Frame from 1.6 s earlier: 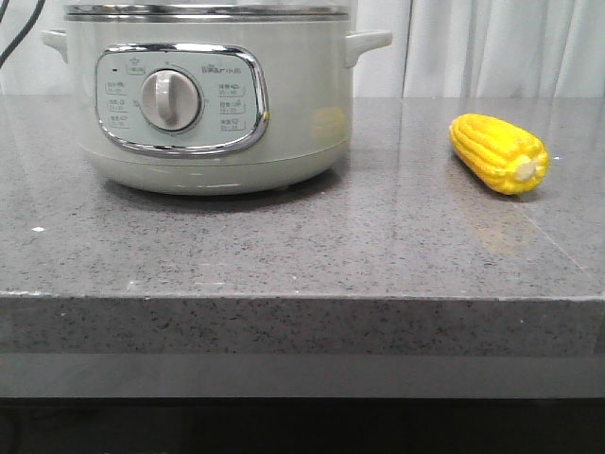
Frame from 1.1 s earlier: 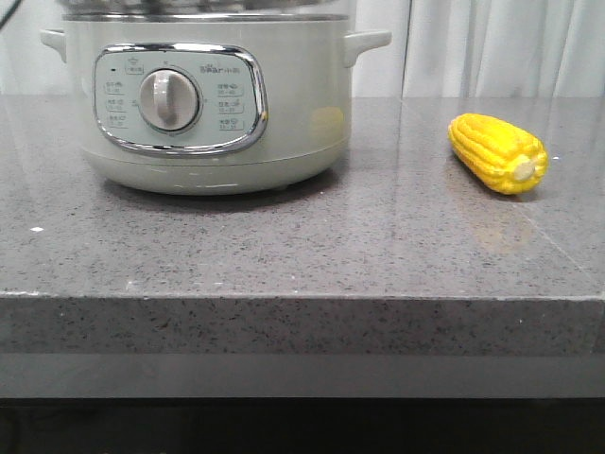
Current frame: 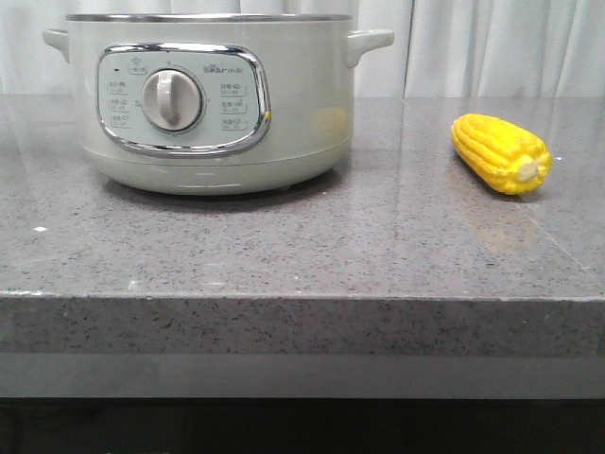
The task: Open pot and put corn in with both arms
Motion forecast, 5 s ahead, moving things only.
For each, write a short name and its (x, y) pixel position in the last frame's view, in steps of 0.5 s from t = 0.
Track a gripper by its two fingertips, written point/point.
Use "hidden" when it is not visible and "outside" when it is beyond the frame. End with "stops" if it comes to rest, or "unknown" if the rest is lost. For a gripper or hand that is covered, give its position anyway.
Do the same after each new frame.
yellow corn cob: (498, 154) (498, 154) (498, 154) (498, 154) (497, 154) (496, 152) (508, 54) hidden (236, 11) hidden hidden
right gripper: outside outside outside (469, 116)/(545, 109) (448, 155)/(510, 144) (459, 157)/(504, 145) outside outside (206, 26)/(251, 21) (210, 45)/(253, 39) (209, 57)/(258, 51)

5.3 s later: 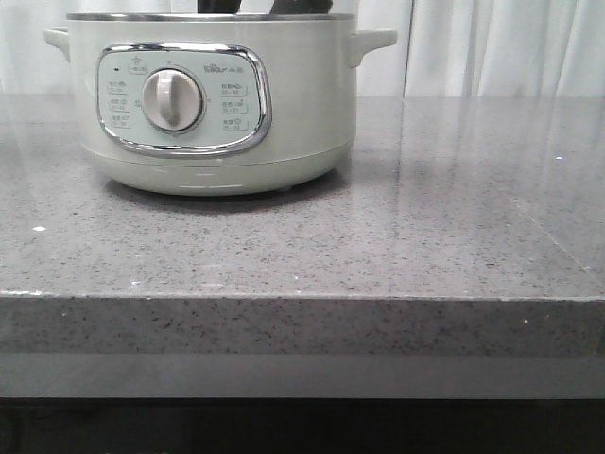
right gripper: (206, 57)/(263, 51) (216, 14)/(272, 13) outside outside outside outside outside outside outside outside outside

